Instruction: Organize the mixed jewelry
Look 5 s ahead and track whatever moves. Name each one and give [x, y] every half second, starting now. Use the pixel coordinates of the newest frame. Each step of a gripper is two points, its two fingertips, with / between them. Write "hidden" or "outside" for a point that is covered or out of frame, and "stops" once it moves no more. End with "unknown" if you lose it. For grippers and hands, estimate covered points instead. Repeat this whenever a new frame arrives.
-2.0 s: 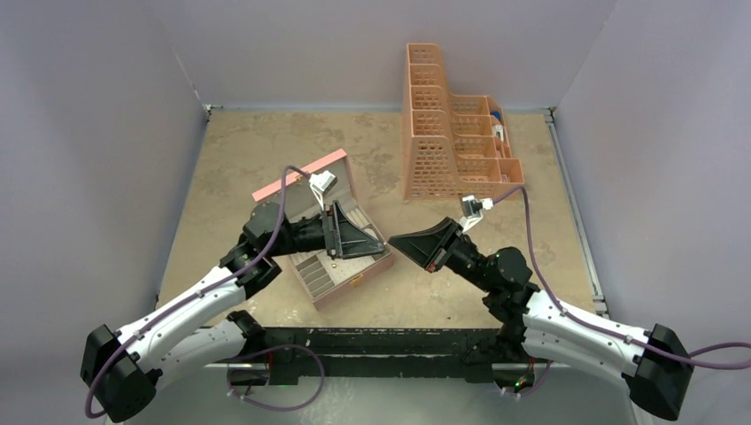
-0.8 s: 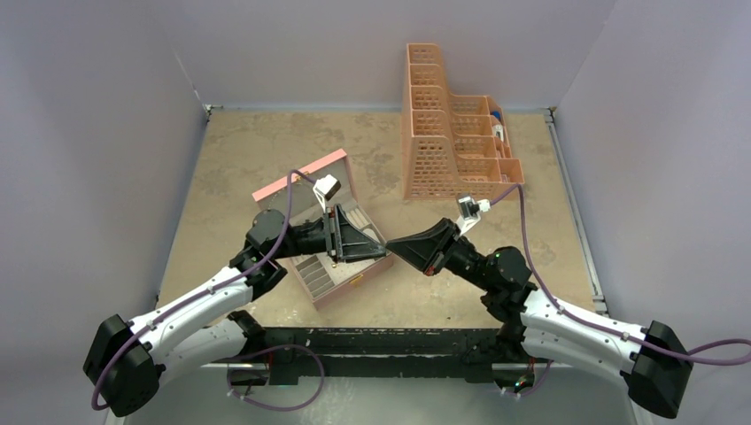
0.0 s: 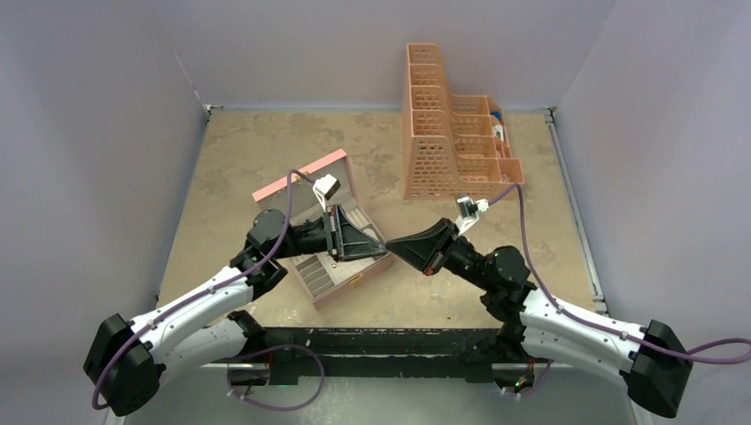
robot's left gripper: [385, 247]/[385, 246] [381, 249]/[381, 248] [358, 243]/[360, 243] [337, 257]/[341, 257] [335, 259]/[339, 259] [336, 262]/[339, 262] stops
robot's right gripper: [386, 243]/[386, 243] [389, 244]/[390, 238] [395, 235]/[399, 233] [393, 244]/[400, 244] [393, 249]/[401, 249] stops

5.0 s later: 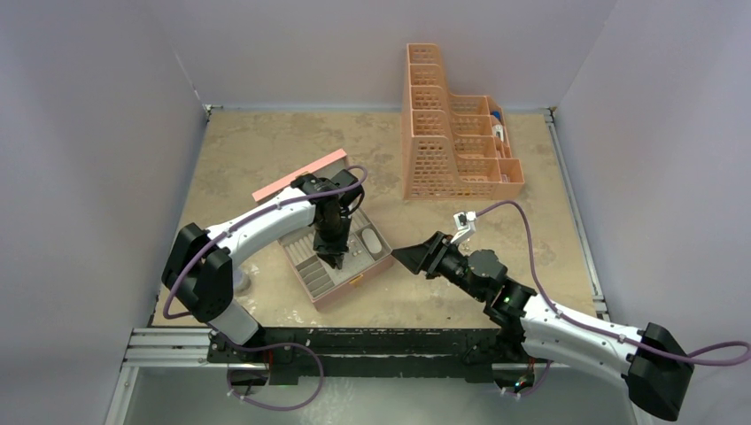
robot's left gripper: [337, 266]/[340, 266] [337, 266]/[341, 267] [337, 266]/[340, 267] [337, 267]/[341, 267] [337, 266]/[342, 266] [336, 265]/[345, 266] [332, 258]/[347, 258] [328, 240]/[348, 243] [330, 236]/[348, 241] [331, 239]/[349, 243] [327, 243]/[345, 246]
robot's right gripper: [393, 251]/[402, 252] [393, 251]/[402, 252] [393, 253]/[402, 253] [393, 253]/[402, 254] [394, 253]/[402, 254] [394, 253]/[403, 253] [399, 245]/[410, 247] [419, 242]/[435, 248] [425, 247]/[440, 251] [428, 248]/[436, 249] [428, 248]/[433, 248]

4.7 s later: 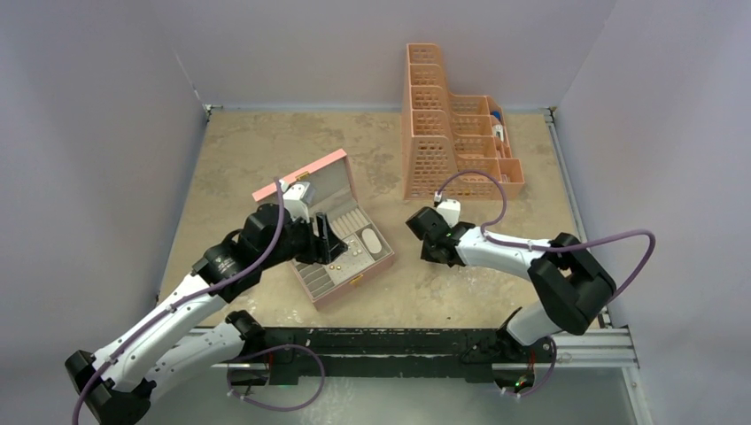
robot's left gripper: [327, 242]/[346, 246] [327, 243]/[345, 246] [338, 243]/[354, 246] [370, 232]/[385, 229] [376, 223]/[381, 222] [373, 221]/[374, 220] [374, 220]/[375, 219] [379, 207]/[379, 207] [381, 211]/[381, 211] [381, 212]/[381, 212] [369, 207]/[374, 208]
robot's right gripper: [430, 252]/[437, 253] [430, 247]/[432, 247] [431, 237]/[431, 237] [396, 213]/[396, 213] [378, 222]/[378, 222] [377, 219]/[377, 219] [381, 210]/[389, 210] [382, 216]/[384, 215] [390, 212]/[387, 210] [385, 212]/[385, 211] [380, 209]/[380, 209]

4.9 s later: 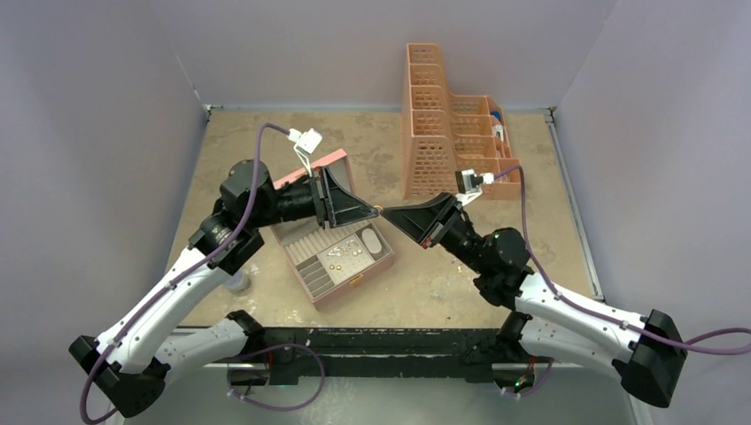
robot's left gripper: [375, 209]/[377, 210] [294, 201]/[312, 198] [252, 196]/[275, 191] [247, 197]/[273, 191] [248, 196]/[274, 189] [249, 196]/[276, 190] stops
robot's right gripper: [382, 210]/[382, 210] [349, 193]/[349, 193] [342, 199]/[342, 199] [348, 209]/[348, 209] [344, 210]/[344, 210] [347, 198]/[347, 198] [346, 221]/[346, 221] stops

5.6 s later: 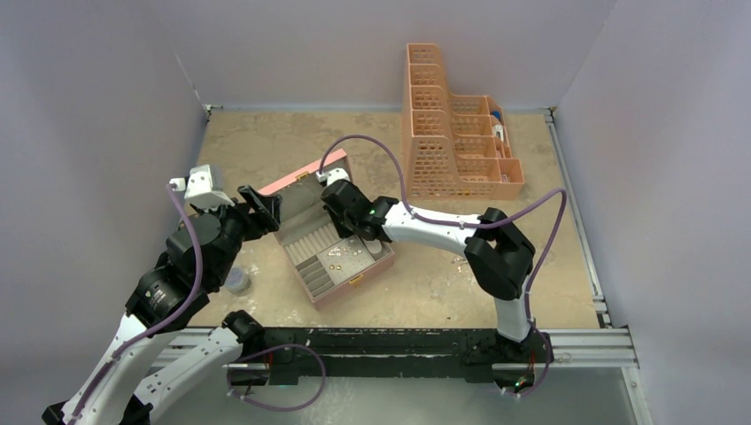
robot's left gripper: [250, 201]/[279, 195] [250, 201]/[279, 195] [250, 201]/[279, 195] [250, 201]/[279, 196] [254, 201]/[282, 196] [287, 197]/[314, 196] [311, 205]/[336, 206] [314, 205]/[339, 206] stops
robot's right gripper: [341, 224]/[342, 223] [339, 221]/[341, 220] [340, 223]/[340, 223] [340, 224]/[341, 224] [354, 204]/[358, 203] [414, 207]/[430, 213] [428, 232]/[436, 234] [433, 231]/[440, 232] [442, 234]/[447, 236] stops

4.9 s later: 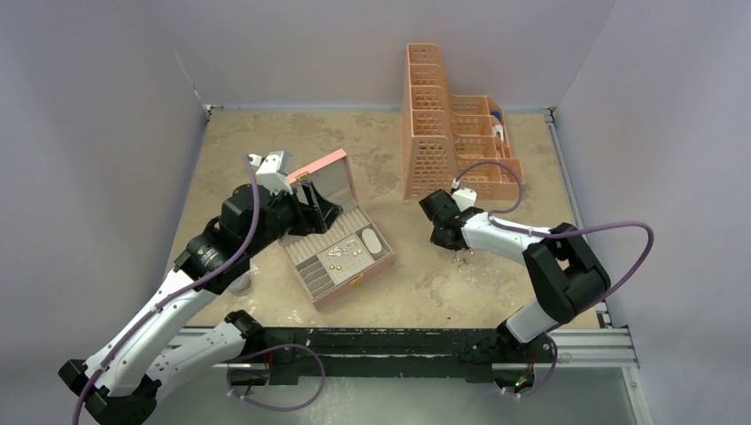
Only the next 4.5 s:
gold ring: hidden hidden [404, 211] [404, 211] [404, 211] [395, 206] [389, 199] stops
robot's left gripper: [316, 207]/[340, 208] [349, 227]/[368, 224] [383, 215]/[397, 211] [396, 211]/[401, 209] [402, 210]/[403, 210] [394, 205]/[394, 205] [385, 192]/[385, 192] stops
robot's right gripper: [444, 239]/[444, 239] [428, 218]/[428, 218] [408, 211]/[408, 211] [406, 210]/[406, 210] [405, 211]/[405, 211] [402, 210]/[409, 211] [399, 193]/[403, 195] [394, 197]/[394, 196] stops

